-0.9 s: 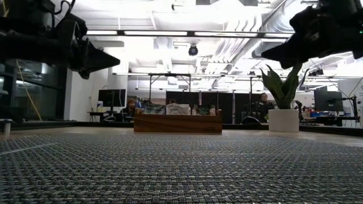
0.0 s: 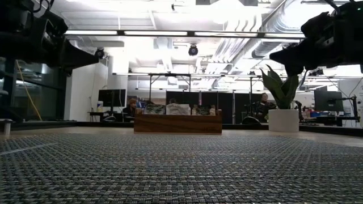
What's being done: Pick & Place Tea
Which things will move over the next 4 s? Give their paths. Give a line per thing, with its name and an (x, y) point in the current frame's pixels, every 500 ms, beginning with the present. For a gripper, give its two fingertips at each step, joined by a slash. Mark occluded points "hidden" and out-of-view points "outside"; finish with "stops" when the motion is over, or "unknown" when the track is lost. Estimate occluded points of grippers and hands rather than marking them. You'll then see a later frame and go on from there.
robot's left gripper: (97, 61)/(97, 61) (96, 59)/(96, 59) (96, 60)/(96, 60) (95, 60)/(95, 60) (96, 71)/(96, 71) (87, 69)/(87, 69) stops
robot's right gripper: (269, 56)/(269, 56) (268, 61)/(268, 61) (277, 72)/(277, 72) (285, 60)/(285, 60) (293, 52)/(293, 52) (299, 50)/(299, 50) stops

